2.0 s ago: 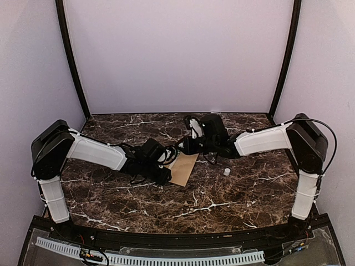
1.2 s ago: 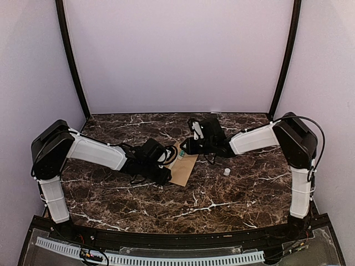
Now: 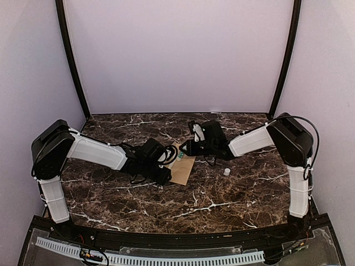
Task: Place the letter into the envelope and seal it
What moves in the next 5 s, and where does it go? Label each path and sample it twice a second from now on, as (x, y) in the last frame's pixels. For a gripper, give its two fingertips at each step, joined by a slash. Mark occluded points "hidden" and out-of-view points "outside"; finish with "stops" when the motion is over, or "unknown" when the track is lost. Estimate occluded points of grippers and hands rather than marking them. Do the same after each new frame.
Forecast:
green and white glue stick: (181, 154) (180, 157) (181, 157) (183, 155) (194, 143) (185, 141) (191, 136) (200, 137) (204, 138) stops
robot's left gripper: (163, 174)/(170, 178) (163, 174)/(170, 178) (163, 174)/(170, 178) (162, 174)/(169, 178) (150, 151)/(167, 157) (158, 133)/(173, 140) (143, 135)/(155, 134) (153, 153)/(161, 151) (157, 158)/(164, 157) (166, 160)/(173, 160) (173, 163)/(177, 164)
robot's right gripper: (180, 149)/(183, 149) (178, 152)/(181, 152) (176, 156)/(179, 156) (181, 148)/(185, 148) (193, 137)/(197, 137) (183, 135)/(185, 134) (190, 128)/(193, 127) (199, 131)/(202, 131) (206, 132)/(209, 132) stops

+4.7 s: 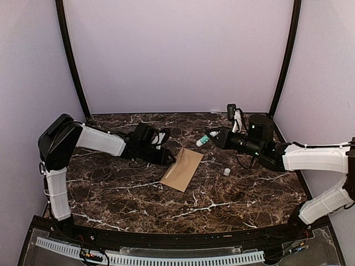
brown paper envelope: (183, 170) (183, 170) (186, 170) (188, 170) (190, 170) (190, 170) (188, 171) stops
green and white glue stick: (206, 139) (206, 139) (205, 140) (205, 142) (206, 144) (213, 149) (220, 164) (220, 182) (219, 189) (216, 188) (213, 184)
robot's left gripper: (169, 161)/(175, 161) (174, 164)/(178, 164) (178, 165)/(181, 166) (182, 165)/(184, 166) (188, 165)/(190, 166) (188, 167)/(190, 168) (184, 168)/(186, 169) stops
robot's right gripper: (206, 131)/(209, 132) (206, 132)/(209, 133) (205, 133)/(208, 134) (205, 135)/(208, 136) (206, 138)/(209, 138) (211, 141)/(214, 142) (222, 156)/(225, 158) (218, 178)/(221, 180) (214, 186)/(218, 187) (213, 183)/(220, 187) (208, 179)/(224, 186)

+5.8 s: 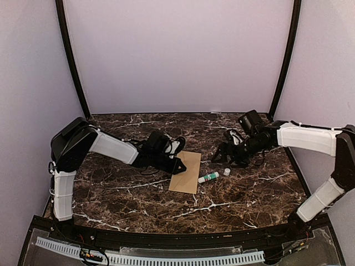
robot's left gripper: (183, 169)/(185, 170) (179, 169)/(181, 169) (174, 175)/(175, 175) (174, 176)/(175, 176) (173, 176)/(175, 177) (179, 175)/(180, 175) (180, 180)/(181, 180) (179, 180)/(180, 180) stops
robot's right gripper: (212, 162)/(227, 167) (204, 149)/(207, 150) (187, 162)/(188, 162) (179, 172)/(180, 172) (178, 172)/(178, 172) (178, 172)/(178, 172) (178, 171)/(179, 172) (182, 165)/(182, 166) (179, 162)/(180, 162) (181, 173)/(181, 173) (182, 172)/(182, 172)

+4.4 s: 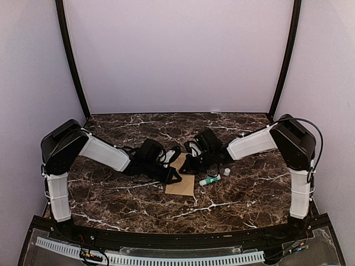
robot's left gripper: (179, 180)/(180, 180) (178, 179)/(181, 180) (173, 182)/(175, 183) stops

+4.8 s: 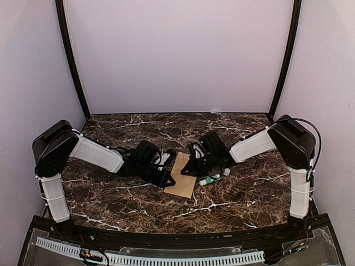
robot's left gripper: (174, 183)/(174, 184) (174, 184)/(174, 184) (174, 183)/(174, 184) (174, 183)/(174, 184) (174, 183)/(174, 184) (174, 183)/(174, 184) (174, 182)/(175, 183) (177, 151)/(183, 153) (159, 150)/(172, 154) (156, 151)/(168, 154) (156, 156)/(169, 159)
robot's right gripper: (182, 173)/(182, 173) (179, 167)/(179, 167) (179, 165)/(179, 165) (186, 171)/(186, 171) (186, 174)/(187, 174) (187, 176)/(187, 176) (186, 175)/(187, 175) (181, 143)/(185, 145) (203, 148)/(217, 152) (204, 167)/(216, 165) (202, 177)/(213, 172)

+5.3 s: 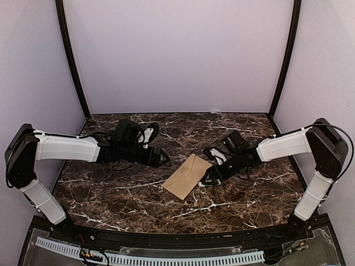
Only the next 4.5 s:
green and white glue stick: (209, 182) (209, 191) (208, 194) (206, 187) (188, 142) (168, 114) (159, 119) (159, 121) stops
robot's left gripper: (157, 157)/(169, 160) (157, 160)/(169, 162) (157, 161)/(169, 164) (155, 162)/(167, 165) (144, 127)/(153, 128) (160, 118)/(162, 122) (160, 112)/(160, 115) (162, 112)/(162, 113) stops
robot's right gripper: (202, 183)/(213, 178) (206, 194)/(216, 188) (205, 201)/(214, 193) (207, 198)/(210, 195) (190, 145)/(193, 143) (161, 114)/(164, 112) (156, 122)/(159, 120) (154, 126)/(157, 123) (156, 124)/(159, 122) (165, 128)/(174, 119)

